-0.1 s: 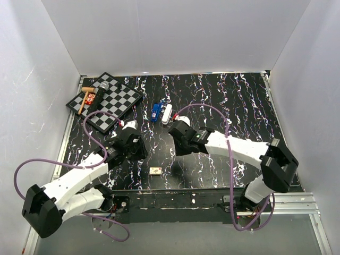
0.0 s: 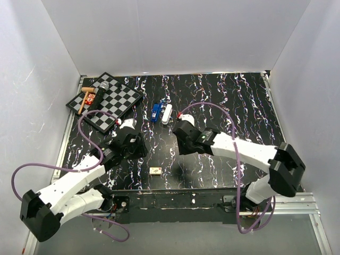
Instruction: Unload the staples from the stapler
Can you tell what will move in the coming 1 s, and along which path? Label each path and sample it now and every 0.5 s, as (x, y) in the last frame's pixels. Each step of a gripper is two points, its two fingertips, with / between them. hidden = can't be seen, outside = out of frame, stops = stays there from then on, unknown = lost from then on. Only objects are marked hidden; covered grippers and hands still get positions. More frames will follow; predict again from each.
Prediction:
robot's left gripper: (141, 153)/(147, 152) (124, 135)/(143, 133) (121, 123)/(141, 121)
robot's right gripper: (180, 150)/(185, 149) (196, 135)/(213, 132) (201, 131)/(220, 127)

